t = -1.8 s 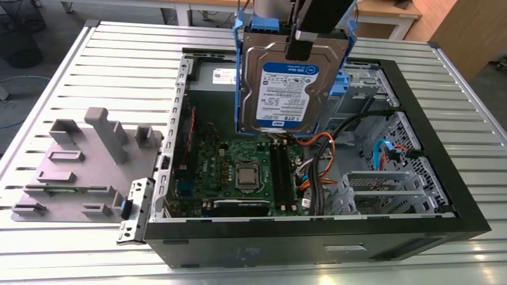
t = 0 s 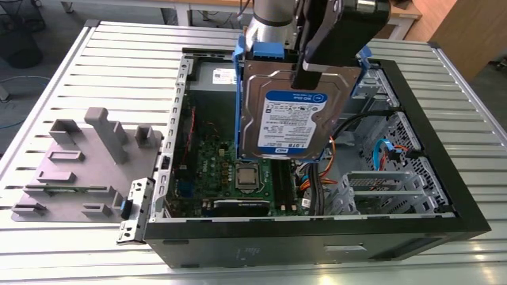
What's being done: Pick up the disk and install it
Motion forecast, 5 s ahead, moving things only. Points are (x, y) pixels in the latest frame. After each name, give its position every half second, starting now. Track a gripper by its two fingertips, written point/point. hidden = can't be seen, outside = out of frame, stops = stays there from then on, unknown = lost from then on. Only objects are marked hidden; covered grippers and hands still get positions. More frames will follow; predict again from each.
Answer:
hard disk in blue caddy: (295, 104) (295, 106) (296, 107) (302, 107) (314, 107) (329, 107) (345, 108) (361, 108) (376, 109) (392, 109) (409, 110)
gripper: (300, 66)/(303, 83) (301, 69)/(304, 87) (301, 70)/(304, 87) (306, 70)/(309, 88) (319, 70)/(323, 88) (335, 71)/(340, 89) (353, 72)/(359, 89) (371, 73)/(378, 90) (389, 74)/(397, 91) (407, 75)/(416, 92) (426, 76)/(436, 93)

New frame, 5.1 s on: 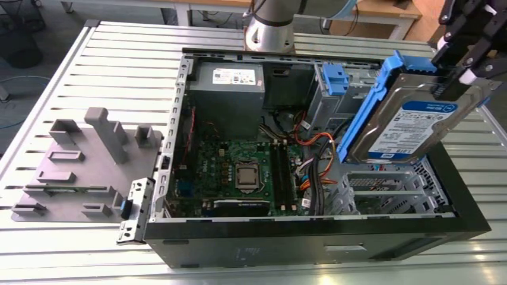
hard disk in blue caddy: (412, 110) (425, 111) (433, 110) (431, 105) (433, 111) (435, 119) (435, 129) (435, 137) (434, 138) (432, 139) (430, 142)
gripper: (429, 76)/(440, 93) (446, 77)/(457, 94) (453, 76)/(465, 93) (452, 72)/(462, 90) (456, 79)/(467, 97) (461, 87)/(473, 107) (463, 99)/(474, 119) (461, 106)/(472, 126) (460, 106)/(471, 126) (457, 110)/(467, 130) (456, 111)/(466, 131)

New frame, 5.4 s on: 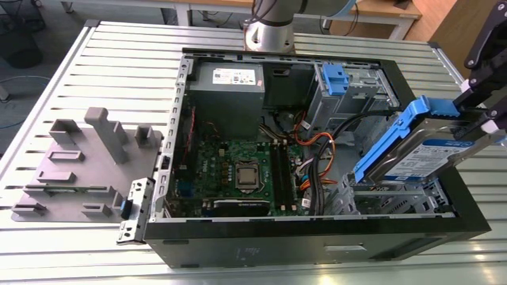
hard disk in blue caddy: (428, 143) (424, 146) (420, 149) (419, 151) (416, 153) (414, 155) (413, 157) (411, 159) (407, 162) stops
gripper: (453, 112)/(463, 132) (448, 117)/(457, 136) (444, 120)/(453, 140) (443, 121)/(452, 141) (438, 126)/(447, 145) (437, 128)/(445, 147) (436, 129)/(444, 148) (431, 133)/(439, 152) (427, 137)/(435, 156) (427, 138)/(435, 156) (424, 141)/(431, 159)

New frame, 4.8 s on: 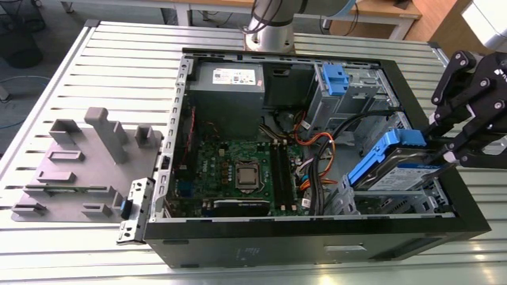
hard disk in blue caddy: (405, 165) (405, 165) (404, 165) (404, 165) (403, 166) (402, 168) (400, 169) (399, 171) (396, 173) (393, 175) (390, 178)
gripper: (425, 140)/(432, 158) (424, 141)/(431, 159) (423, 141)/(431, 160) (423, 141)/(431, 160) (422, 143)/(429, 161) (418, 147)/(425, 165) (415, 149)/(422, 167) (415, 149)/(422, 167) (413, 152)/(419, 170) (409, 156)/(415, 173) (405, 159)/(411, 177)

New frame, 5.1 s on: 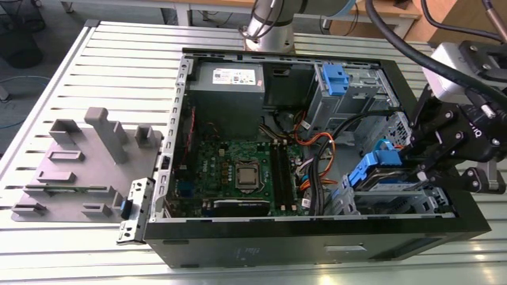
hard disk in blue caddy: (390, 178) (388, 180) (388, 180) (388, 180) (386, 181) (381, 186) (376, 191) stops
gripper: (405, 160)/(411, 177) (402, 163)/(408, 180) (402, 163)/(408, 180) (402, 160)/(409, 182) (402, 160)/(409, 182) (401, 158)/(410, 184) (400, 159)/(408, 185) stops

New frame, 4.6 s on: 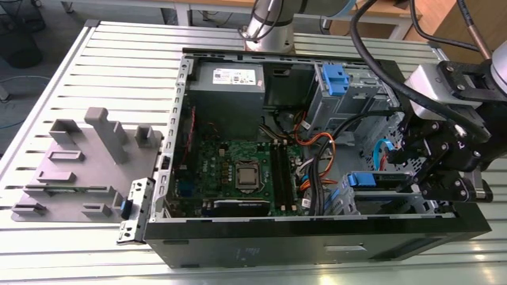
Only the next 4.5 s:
gripper: (397, 162)/(405, 188) (397, 161)/(406, 187) (397, 161)/(406, 187) (398, 161)/(407, 187) (400, 158)/(409, 185) (402, 156)/(411, 183) (401, 154)/(410, 180) (399, 151)/(408, 176) (397, 149)/(405, 174) (396, 148)/(405, 173)

